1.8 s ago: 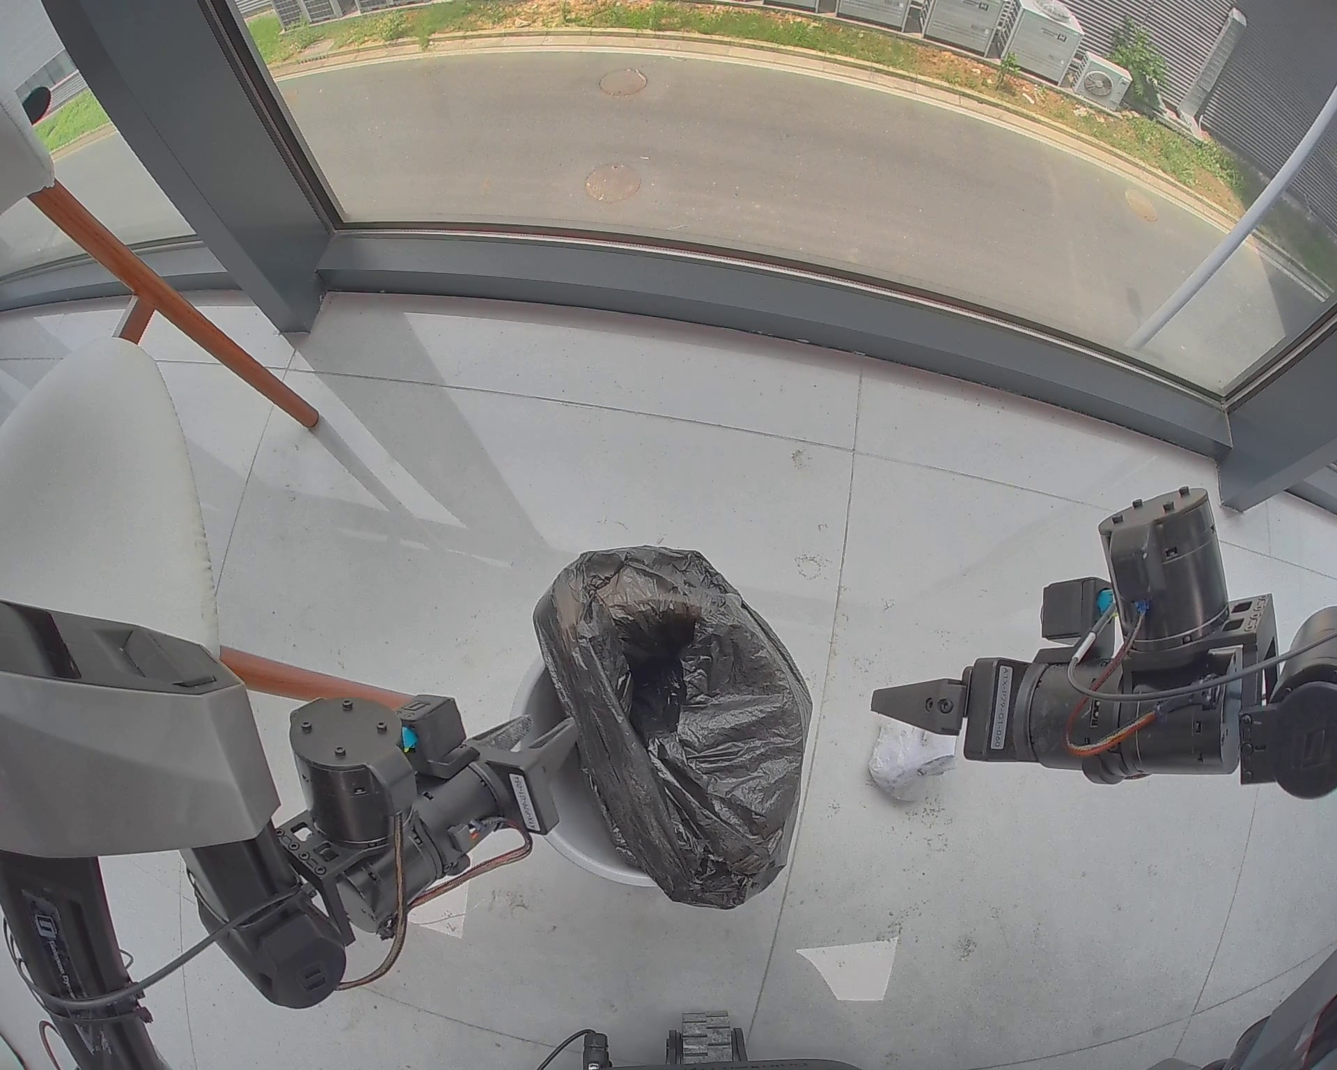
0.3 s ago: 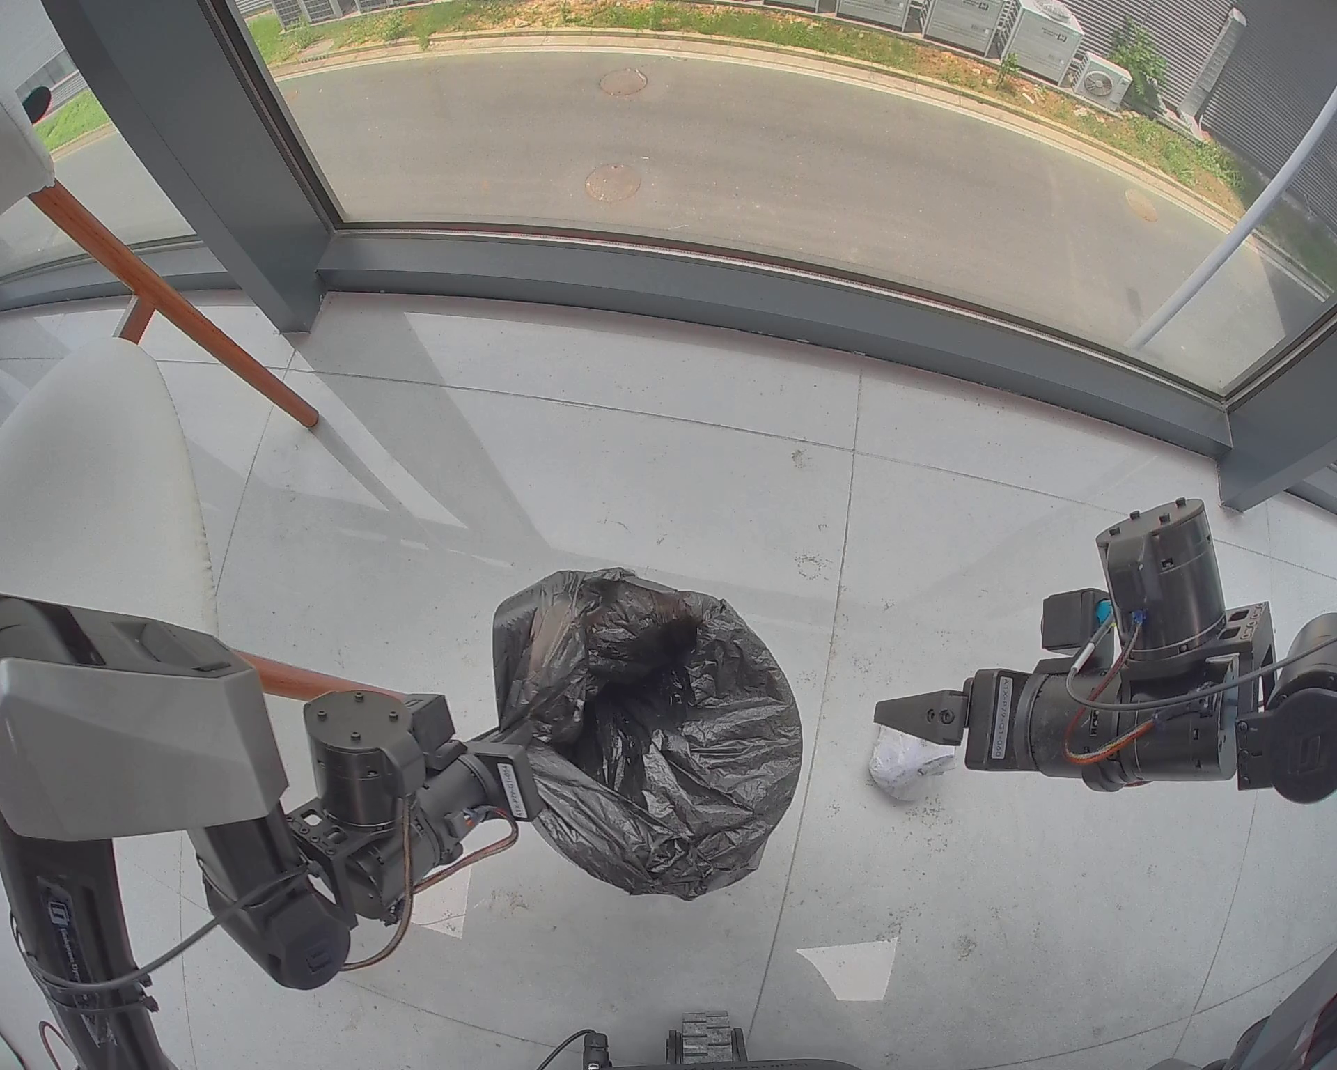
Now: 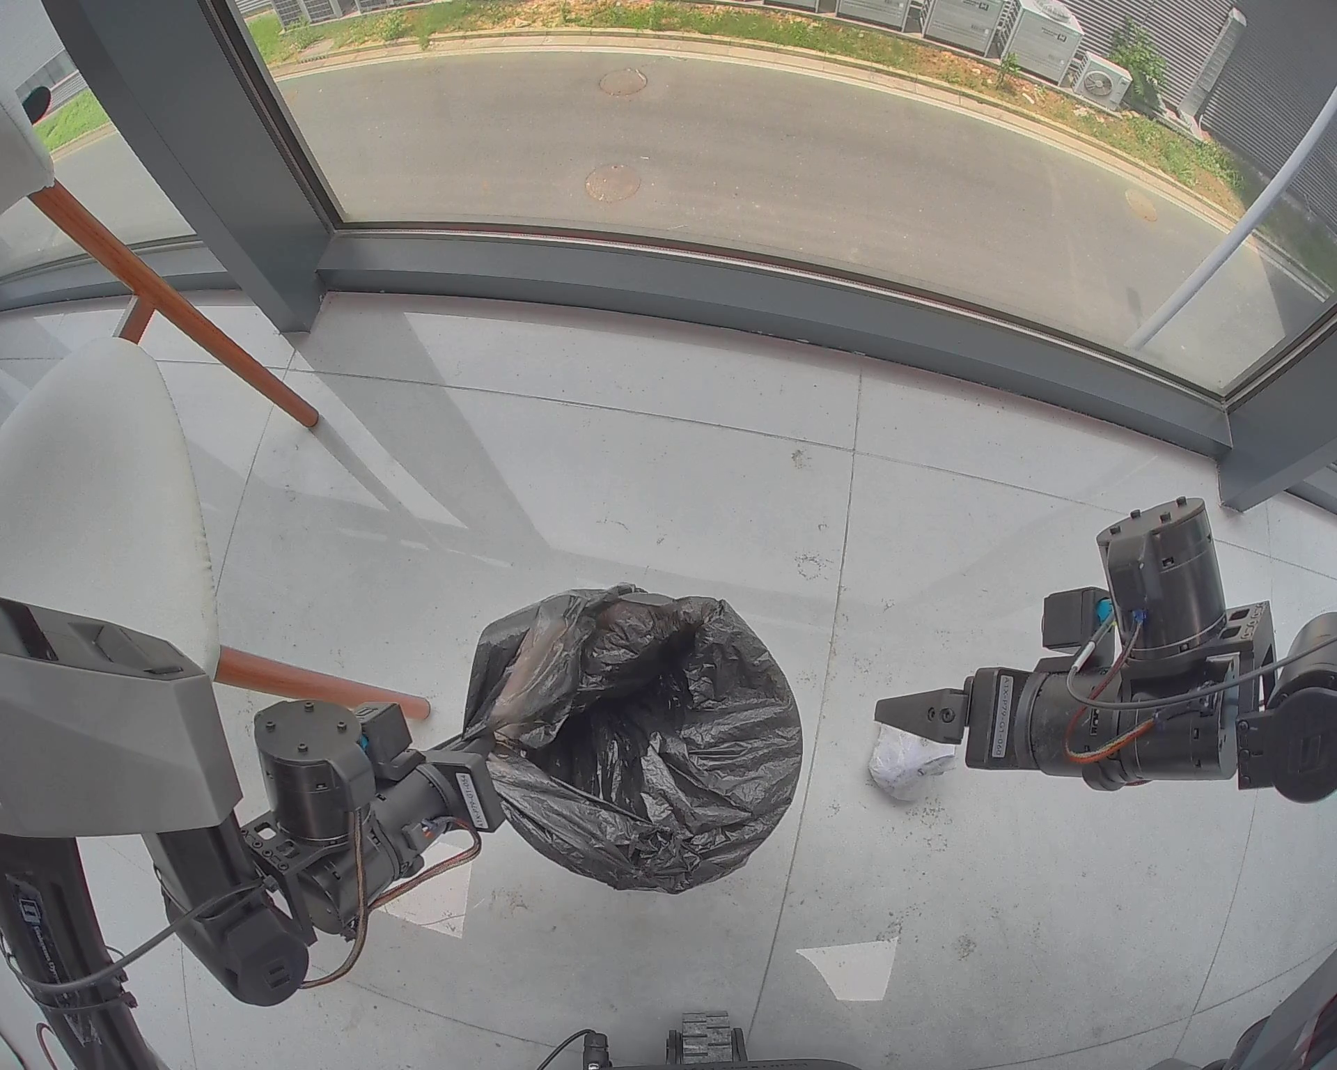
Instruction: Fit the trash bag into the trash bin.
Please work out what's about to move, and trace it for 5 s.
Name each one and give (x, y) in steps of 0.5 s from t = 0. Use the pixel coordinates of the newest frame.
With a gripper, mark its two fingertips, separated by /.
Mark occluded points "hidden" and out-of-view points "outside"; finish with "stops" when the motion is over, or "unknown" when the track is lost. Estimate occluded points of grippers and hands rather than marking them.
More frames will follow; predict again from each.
black trash bag: (635, 736) (633, 736) (640, 737) (645, 739) (646, 740) (646, 742) (646, 742) (642, 743) (631, 744) (533, 744) (447, 746)
crumpled white plastic bag: (911, 752) (911, 752) (911, 752) (911, 752) (911, 752) (911, 752) (911, 752) (909, 752) (900, 752) (829, 761) (756, 767)
robot's left gripper: (484, 736)/(489, 736) (446, 754)/(455, 754) (382, 781)/(484, 790) (424, 818)/(527, 827) (408, 873)/(509, 880) (402, 897)/(506, 903) (414, 705)/(530, 715) (332, 263)/(407, 129) (358, 525)/(470, 488) (307, 622)/(400, 640) (274, 561)/(354, 553)
robot's right gripper: (881, 716)/(984, 725) (880, 717)/(983, 726) (894, 727)/(995, 735) (926, 720)/(1020, 740) (955, 712)/(1036, 744) (974, 716)/(1050, 747) (1025, 712)/(1090, 745) (1048, 702)/(1108, 739) (972, 639)/(1043, 682) (910, 659)/(1000, 686) (846, 695)/(939, 715)

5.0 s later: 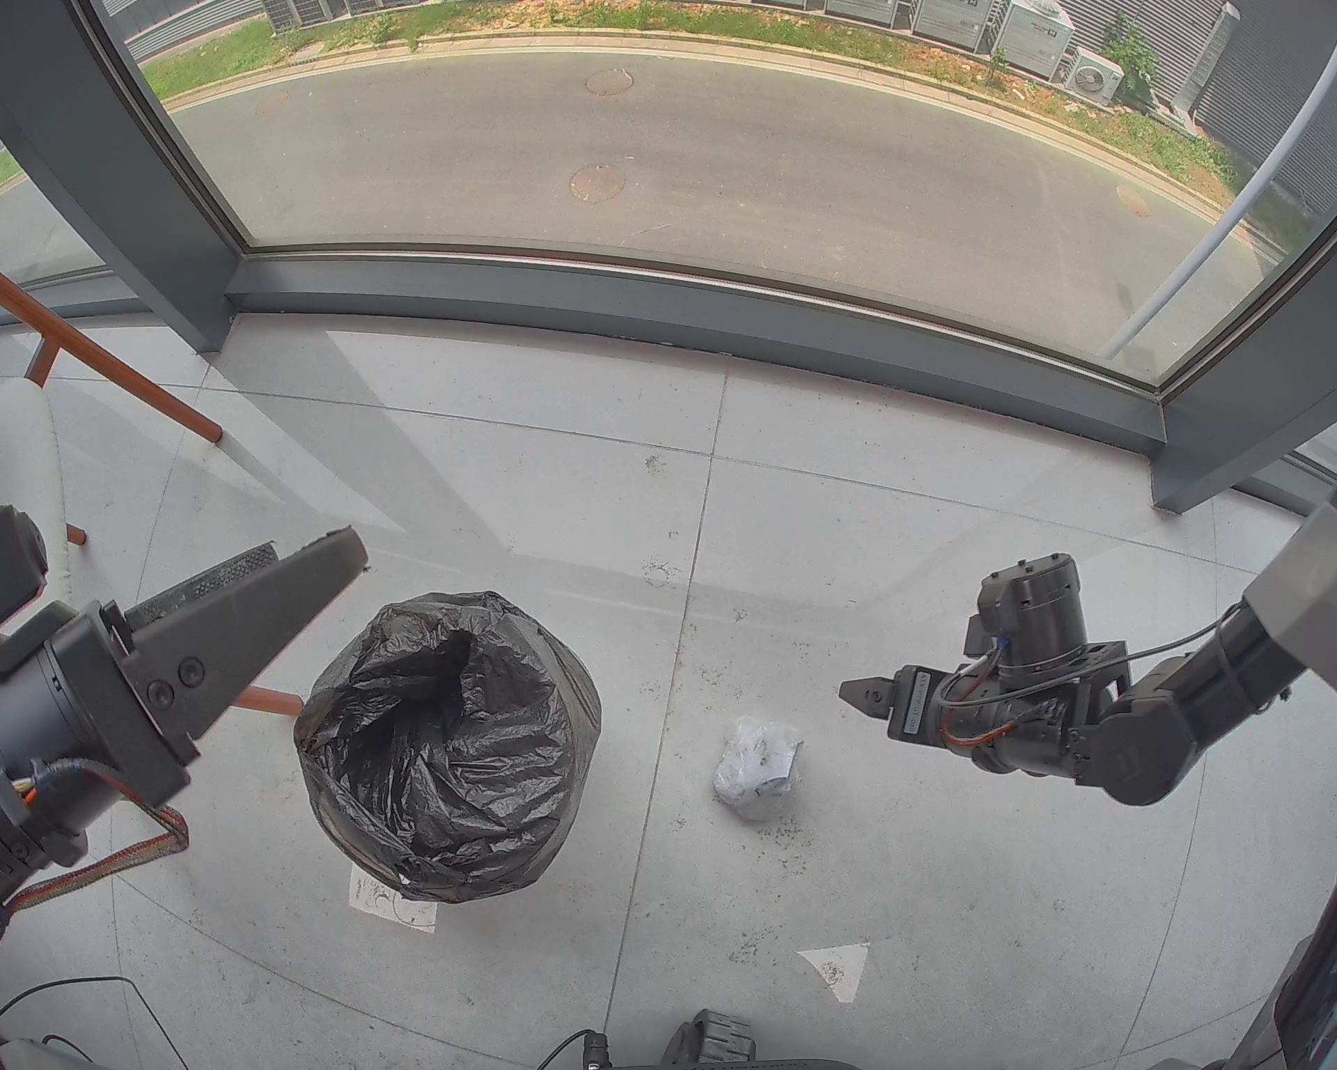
crumpled white plastic bag: (756, 767) (755, 771) (754, 773) (754, 773) (754, 773) (750, 772) (744, 769) (711, 789) (678, 809) (641, 831) (604, 857)
robot's left gripper: (274, 561)/(354, 553) (251, 533)/(327, 508) (254, 544)/(334, 522) (257, 549)/(337, 528) (262, 553)/(345, 535) (264, 556)/(349, 538) (273, 567)/(361, 554) (267, 555)/(353, 536) (255, 528)/(333, 500) (259, 530)/(267, 529) (222, 541)/(223, 541)
robot's right gripper: (846, 695)/(939, 715) (776, 760)/(868, 770) (715, 770)/(804, 785) (707, 766)/(793, 784) (712, 771)/(798, 792) (718, 772)/(805, 794) (760, 777)/(763, 778) (761, 759)/(766, 761) (742, 744)/(747, 746) (724, 851)/(730, 853) (684, 891)/(690, 892)

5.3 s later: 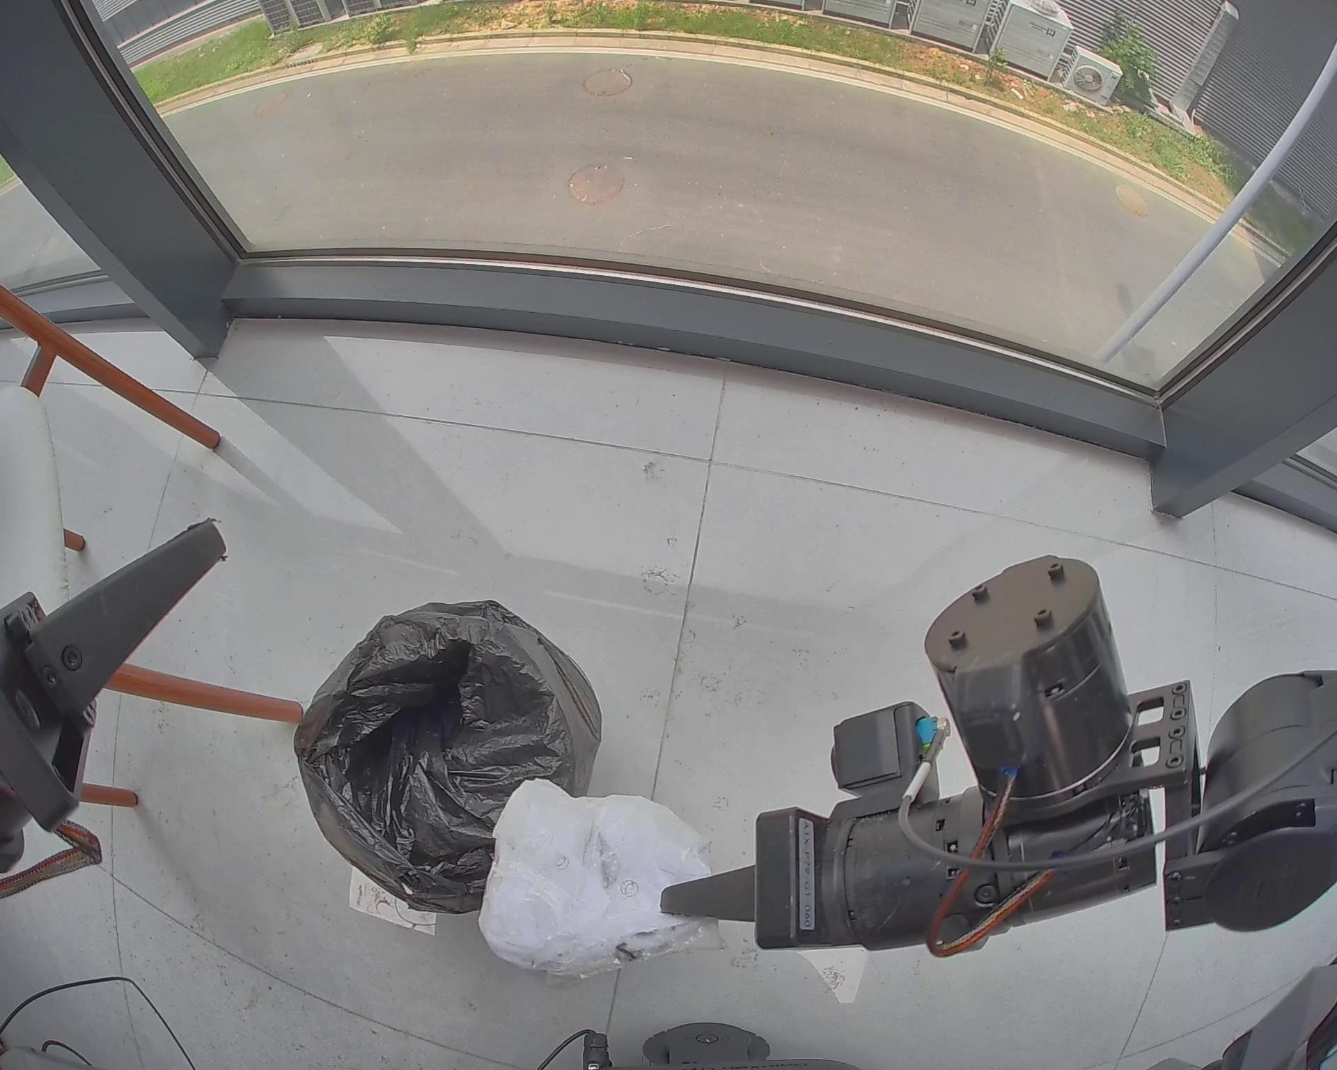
black trash bag: (449, 756) (527, 764) (562, 772) stops
crumpled white plastic bag: (591, 878) (551, 839) (560, 796) (586, 780) (587, 777) (577, 769) stops
robot's left gripper: (214, 542)/(215, 542) (202, 518)/(203, 518) (172, 433)/(172, 431) (165, 418)/(164, 416) (167, 426)/(167, 424) (68, 438)/(108, 368) outside/(5, 732) outside/(28, 869) (64, 926)/(159, 970) (53, 883)/(147, 938) (75, 903)/(175, 960)
robot's right gripper: (668, 906)/(675, 907) (606, 903)/(613, 903) (626, 800)/(632, 802) (588, 792)/(642, 806) (666, 654)/(770, 706) (1168, 477)/(1199, 542) (1336, 626)/outside (1291, 856)/outside (1243, 897)/(1317, 842) (1265, 885)/(1331, 837) (1265, 888)/(1334, 835)

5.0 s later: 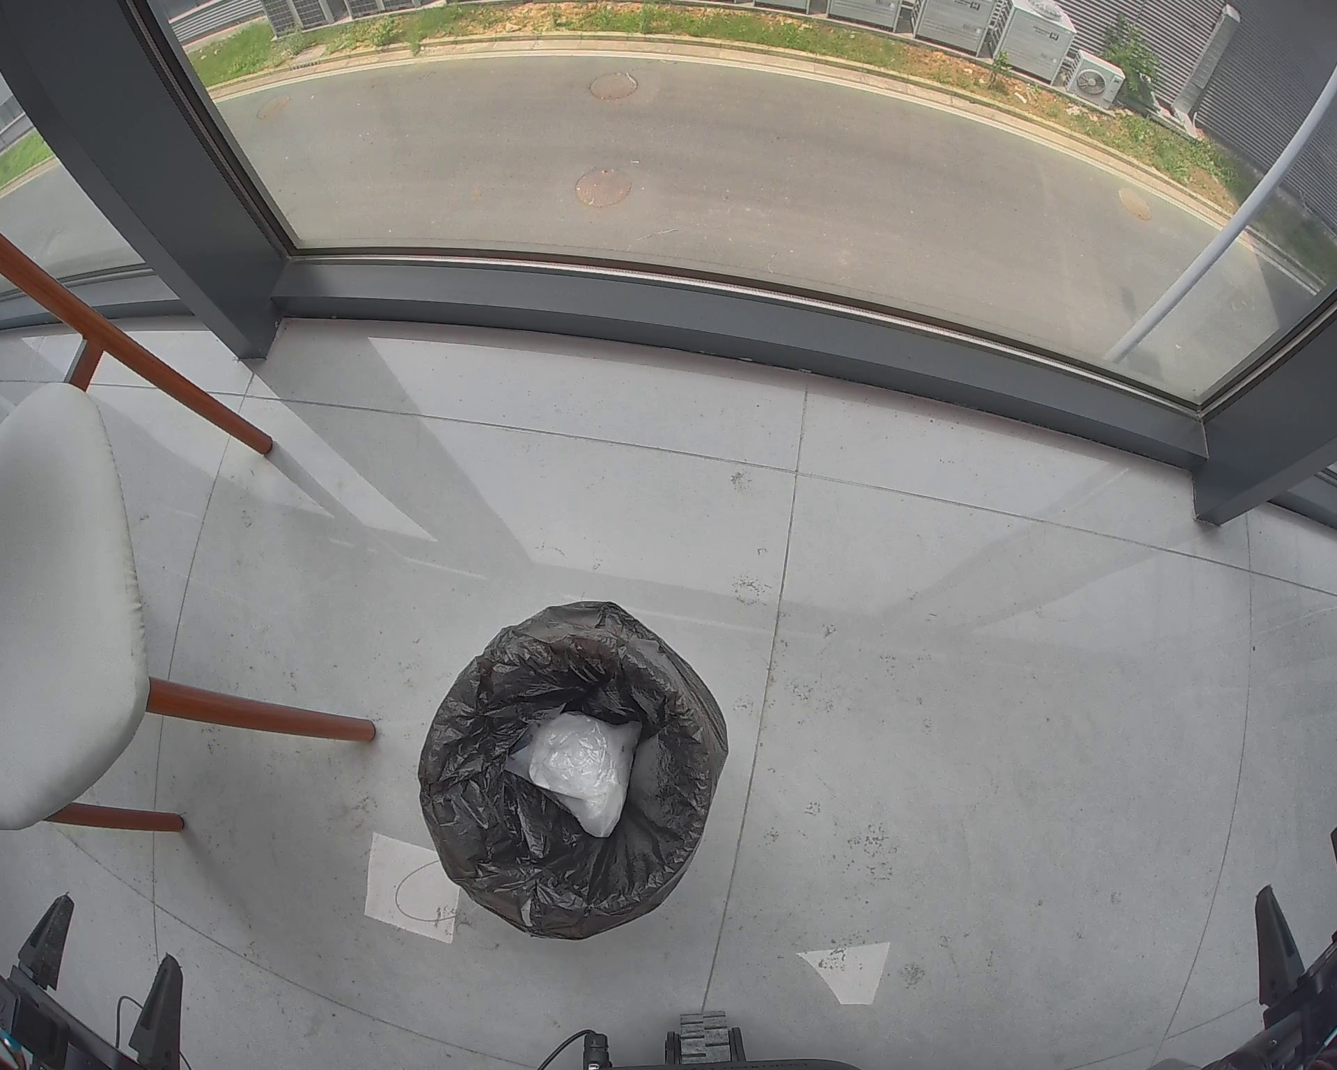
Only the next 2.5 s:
black trash bag: (572, 771) (570, 718) (585, 675) (667, 673) (749, 672) (798, 671)
crumpled white plastic bag: (577, 769) (575, 717) (589, 675) (664, 673) (739, 672) (783, 671)

